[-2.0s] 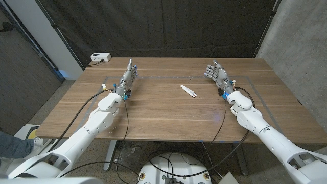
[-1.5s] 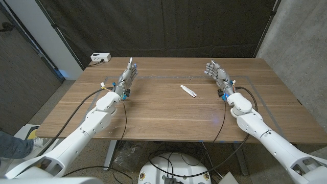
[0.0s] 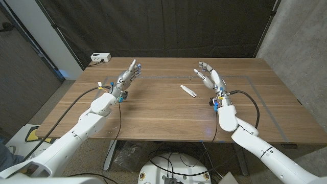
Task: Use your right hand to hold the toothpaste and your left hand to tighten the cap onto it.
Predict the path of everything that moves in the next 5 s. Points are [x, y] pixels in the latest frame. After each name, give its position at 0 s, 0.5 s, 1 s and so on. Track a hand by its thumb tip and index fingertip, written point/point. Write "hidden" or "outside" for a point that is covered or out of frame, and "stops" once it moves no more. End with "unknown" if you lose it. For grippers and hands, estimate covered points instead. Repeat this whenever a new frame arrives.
right robot hand: [194, 70]/[199, 62] [190, 73]/[195, 64] [187, 77]/[192, 67] [186, 80]/[191, 71] [185, 85]/[190, 76] [186, 90]/[192, 80] [186, 92]/[192, 82] [186, 93]/[191, 84] [185, 94]/[190, 85] stops

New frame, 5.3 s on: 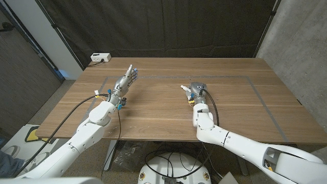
white toothpaste tube: [189, 91] [189, 90] [189, 88] [188, 84] [188, 79] [187, 73] [187, 67] [186, 65] stops
left robot hand: [131, 65]/[136, 70] [132, 64]/[137, 69] [133, 64]/[137, 68] [138, 62]/[141, 65] [144, 60]/[147, 61] [149, 57]/[153, 58] [157, 55]/[162, 57] [165, 54]/[171, 56] [169, 53]/[176, 56] [171, 54]/[179, 56] [174, 53]/[181, 57]
right robot hand: [187, 93]/[191, 87] [187, 91]/[191, 86] [187, 89]/[191, 84] [187, 85]/[190, 81] [187, 81]/[190, 77] [187, 75]/[190, 72] [187, 70]/[190, 66] stops

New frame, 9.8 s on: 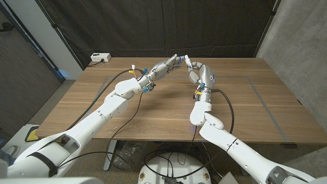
left robot hand: [176, 55]/[184, 57] [176, 54]/[184, 57] [177, 54]/[184, 58] [175, 55]/[183, 58] [175, 55]/[182, 58] [175, 55]/[183, 58] [177, 55]/[184, 57] [178, 55]/[185, 57] [180, 54]/[187, 57] [182, 55]/[191, 56] [183, 57]/[188, 56]

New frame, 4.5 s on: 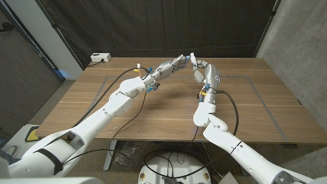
left robot hand: [182, 55]/[191, 56] [183, 57]/[188, 56] [183, 60]/[185, 56] [186, 62]/[187, 56] [187, 63]/[188, 57] [189, 64]/[191, 58] stops

